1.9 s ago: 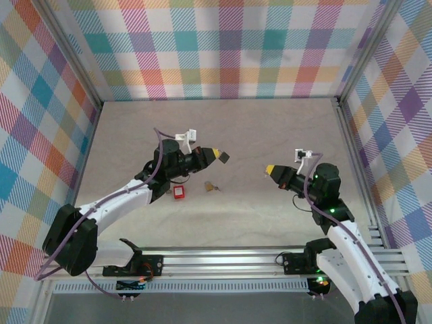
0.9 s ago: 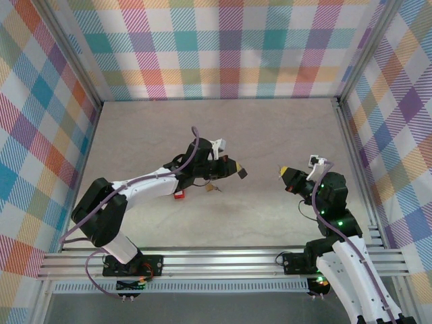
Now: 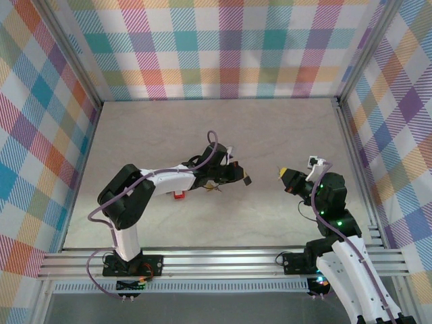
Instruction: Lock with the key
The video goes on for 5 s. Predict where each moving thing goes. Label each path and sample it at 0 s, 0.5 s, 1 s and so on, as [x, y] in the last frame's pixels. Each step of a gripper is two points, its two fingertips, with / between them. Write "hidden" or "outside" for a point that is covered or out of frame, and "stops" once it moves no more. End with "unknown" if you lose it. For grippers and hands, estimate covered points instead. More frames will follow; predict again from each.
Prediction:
small keys on a ring: [279, 173] [279, 174] [278, 174] [277, 174] [277, 174] [276, 174] [275, 174] [274, 174] [274, 174] [272, 175] [270, 176]
robot's left gripper: [244, 175]/[245, 175] [243, 178]/[244, 178] [243, 179]/[244, 179] [244, 178]/[244, 178] [243, 177]/[244, 177] [242, 178]/[244, 178] [239, 178]/[242, 178] [237, 169]/[246, 170] [228, 148]/[245, 150] [199, 145]/[223, 149] [174, 157]/[199, 161]
robot's right gripper: [283, 170]/[283, 170] [282, 170]/[282, 170] [281, 170]/[281, 170] [280, 171]/[280, 171] [279, 170]/[279, 170] [279, 171]/[279, 171] [278, 170]/[278, 170] [278, 171]/[278, 171] [277, 171]/[277, 171] [275, 171]/[275, 171] [272, 174]/[272, 174]

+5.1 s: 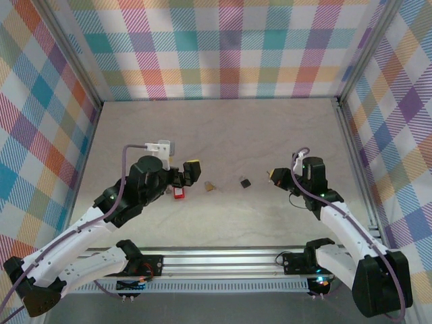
small keys on a ring: [269, 176] [265, 180] [261, 181] [256, 182] stops
robot's left gripper: [172, 159]/[197, 162] [169, 162]/[194, 165] [169, 161]/[194, 164] [169, 160]/[194, 163] [169, 161]/[194, 164] [169, 161]/[194, 164] [169, 161]/[194, 164] [168, 161]/[193, 164] [168, 163]/[193, 165] [164, 163]/[190, 164] [160, 163]/[187, 163]
robot's right gripper: [272, 173]/[272, 173] [267, 177]/[267, 177] [260, 177]/[260, 177] [255, 176]/[255, 176] [252, 176]/[252, 176] [252, 176]/[252, 176] [251, 177]/[253, 178] [249, 172]/[260, 176] [246, 161]/[266, 162] [264, 150]/[288, 150] [282, 157]/[308, 158]

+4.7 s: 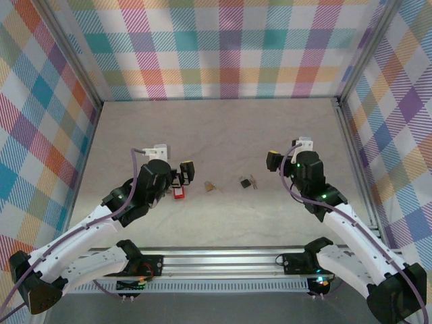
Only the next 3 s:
robot's left gripper: [162, 164]/[188, 163] [156, 160]/[184, 161] [149, 162]/[175, 162] [141, 162]/[167, 158] [136, 161]/[160, 157] [131, 166]/[154, 161] [134, 163]/[156, 159]
robot's right gripper: [273, 152]/[298, 153] [287, 154]/[314, 157] [295, 160]/[319, 163] [287, 155]/[311, 157] stops

